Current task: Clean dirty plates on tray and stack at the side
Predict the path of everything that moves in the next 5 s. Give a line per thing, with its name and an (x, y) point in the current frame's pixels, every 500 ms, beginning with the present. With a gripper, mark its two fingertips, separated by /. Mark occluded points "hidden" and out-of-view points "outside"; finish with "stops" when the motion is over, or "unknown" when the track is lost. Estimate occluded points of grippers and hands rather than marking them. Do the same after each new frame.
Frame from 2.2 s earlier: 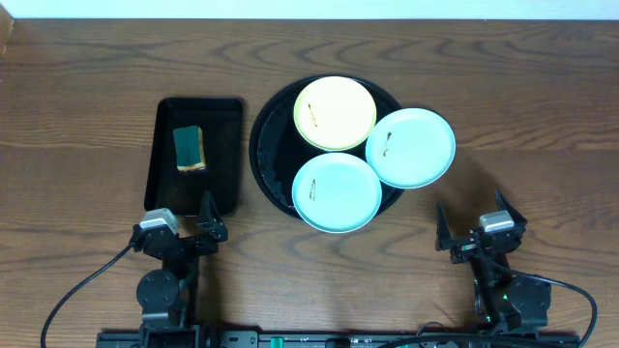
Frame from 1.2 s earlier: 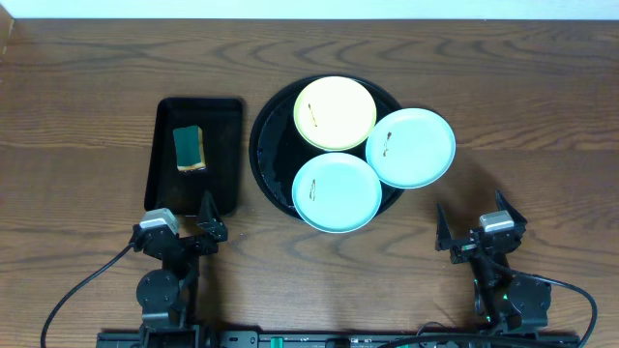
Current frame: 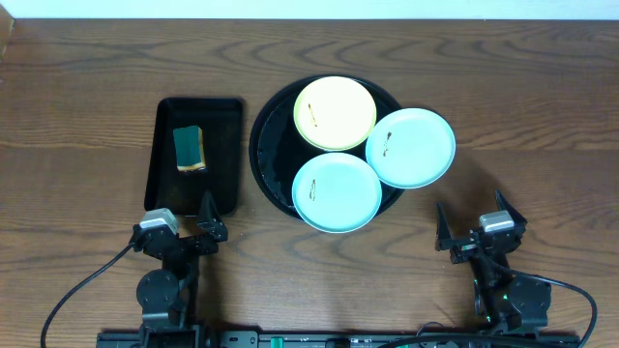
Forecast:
robot's left gripper: (164, 202)/(208, 193) (164, 202)/(208, 193) (164, 202)/(208, 193) (165, 202)/(208, 193) (164, 202)/(208, 194) (164, 202)/(208, 194) (164, 202)/(208, 194) (163, 203)/(206, 194) (141, 204)/(193, 192) (157, 151)/(209, 147) (142, 142)/(188, 129)
robot's right gripper: (439, 204)/(492, 192) (439, 204)/(492, 192) (439, 203)/(492, 192) (439, 204)/(492, 193) (456, 176)/(515, 166) (408, 139)/(452, 137) (357, 168)/(406, 167) (354, 169)/(403, 168) (350, 164)/(399, 163) (336, 169)/(384, 166) (348, 180)/(369, 180)

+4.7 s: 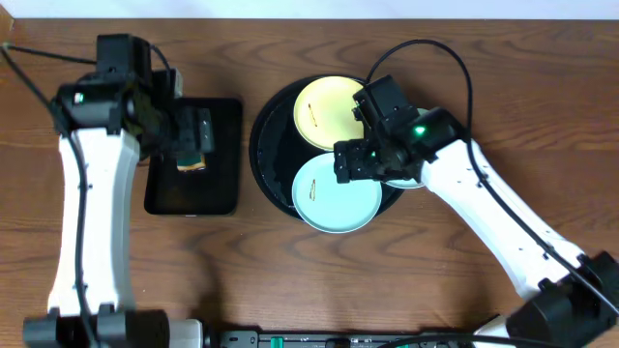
light blue plate: (337, 192) (337, 192) (337, 192) (337, 192) (337, 192) (337, 192) (336, 192) (336, 178) (338, 170) stops
robot's left gripper: (161, 141)/(208, 134) (144, 142)/(189, 129) (146, 140)/(191, 127) (150, 146)/(194, 132) (150, 146)/(194, 132) (150, 146)/(194, 132) (150, 145)/(194, 132) (150, 144)/(194, 131) (156, 143)/(199, 131) (162, 145)/(202, 134) (169, 150)/(206, 140)
robot's right gripper: (337, 169)/(377, 168) (352, 185)/(376, 185) (381, 169)/(395, 171) (369, 201)/(383, 203) (371, 199)/(384, 201) (374, 201)/(386, 205) (377, 202)/(377, 202) (377, 178)/(377, 178) (381, 164)/(381, 164) stops

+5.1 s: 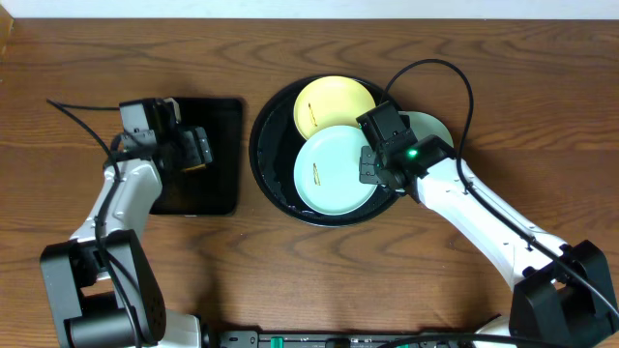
green and yellow sponge: (190, 148) hidden hidden (191, 148) (199, 159) (205, 171) (205, 171) (205, 171) (199, 155) (192, 135) (185, 114)
robot's left gripper: (171, 152)/(208, 143) (180, 162)/(209, 152) (190, 156)/(193, 156) (177, 143)/(203, 134) (193, 153)/(208, 148) (192, 160)/(216, 152) (196, 166)/(216, 159) (195, 166)/(215, 159) (202, 173)/(211, 170) (189, 134)/(191, 134) (180, 110)/(182, 109)

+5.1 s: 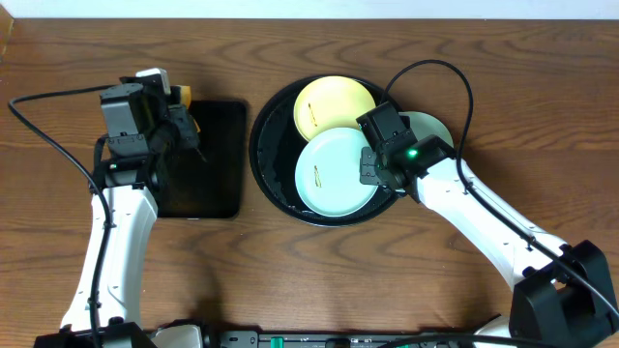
light blue plate: (339, 172) (339, 172) (339, 172) (338, 172) (338, 170) (338, 170) (339, 170) (339, 170) (339, 170) (334, 173) (328, 178)
green and yellow sponge: (184, 110) (183, 113) (183, 116) (182, 118) (179, 116) (198, 135) (203, 128) (207, 121) (202, 120) (223, 131) (260, 153)
robot's left gripper: (181, 111)/(183, 111) (184, 116)/(186, 116) (191, 116)/(193, 116) (182, 119)/(184, 119) (174, 116)/(177, 115) (200, 137)/(202, 136) (195, 129)/(197, 128) (205, 122)/(207, 121) (199, 115)/(201, 114) (223, 137)/(225, 136) (259, 151)/(261, 151)
robot's right gripper: (380, 166)/(380, 166) (380, 166)/(380, 166) (380, 166)/(380, 166) (380, 166)/(380, 166) (379, 165)/(379, 165) (379, 165)/(379, 165) (380, 166)/(380, 166) (381, 165)/(381, 165) (381, 165)/(381, 165) (379, 170)/(379, 170) (369, 179)/(369, 179)

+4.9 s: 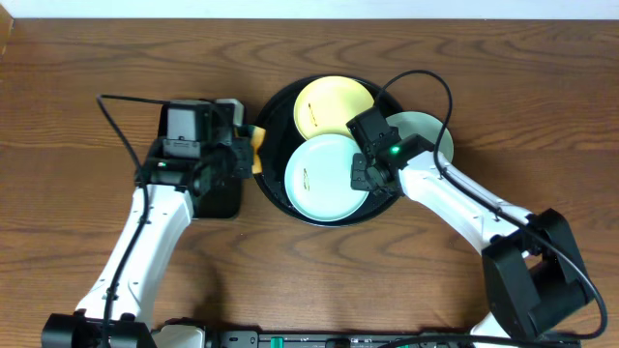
green and yellow sponge: (251, 150) (294, 164) (310, 179) (312, 183) (313, 178) (313, 174) (313, 168) (309, 159) (309, 154) (313, 118) (309, 130)
robot's left gripper: (250, 149)/(252, 149) (291, 164)/(293, 164) (306, 179)/(308, 179) (308, 184)/(310, 184) (307, 182)/(309, 183) (309, 174)/(311, 175) (307, 166)/(309, 167) (305, 158)/(307, 159) (307, 150)/(309, 151) (315, 114)/(317, 115) (306, 128)/(308, 129)

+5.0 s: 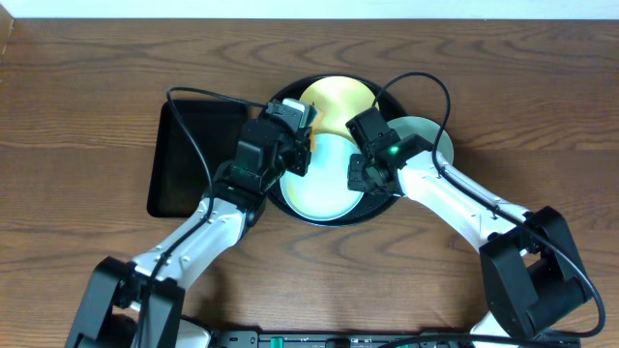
light blue plate: (322, 177) (324, 173) (336, 151) (342, 127) (338, 104) (354, 104) (371, 104) (403, 104) (498, 108) (520, 117) (522, 126)
green and yellow sponge: (309, 130) (249, 134) (198, 158) (200, 158) (193, 152) hidden hidden hidden hidden hidden hidden
robot's left gripper: (306, 128)/(308, 129) (233, 137)/(235, 137) (202, 162)/(204, 161) (205, 160)/(207, 160) (194, 153)/(196, 153) (184, 157)/(205, 151) (178, 159)/(211, 149) stops
robot's right gripper: (365, 179)/(365, 179) (365, 177)/(365, 177) (381, 142)/(381, 142) (382, 118)/(382, 118) (367, 117)/(367, 117) (366, 114)/(366, 114) (366, 109)/(366, 109) (462, 91)/(462, 91) (568, 112)/(568, 112) (573, 130)/(573, 130) (551, 129)/(579, 153)

